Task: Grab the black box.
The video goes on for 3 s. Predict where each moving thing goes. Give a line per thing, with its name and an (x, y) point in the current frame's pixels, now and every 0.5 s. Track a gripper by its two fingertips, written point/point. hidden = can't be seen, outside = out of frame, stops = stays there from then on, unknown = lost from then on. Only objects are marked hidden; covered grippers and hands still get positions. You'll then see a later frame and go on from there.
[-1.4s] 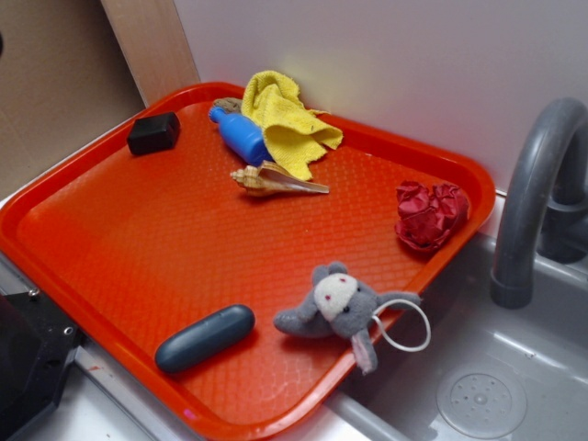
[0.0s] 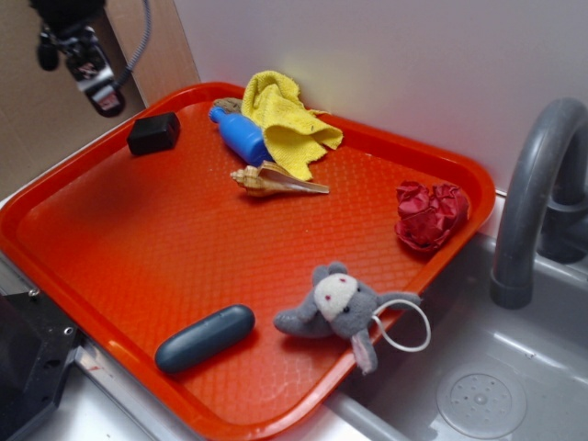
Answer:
black box: (153, 133) (153, 133) (153, 133) (147, 136) (140, 131) (99, 90) (36, 25)
robot's right gripper: (104, 69)/(120, 96) (146, 83)/(157, 114) (157, 104)/(157, 138) (161, 121)/(159, 156) (159, 125)/(159, 150) (123, 74)/(130, 93) (72, 18)/(106, 20)

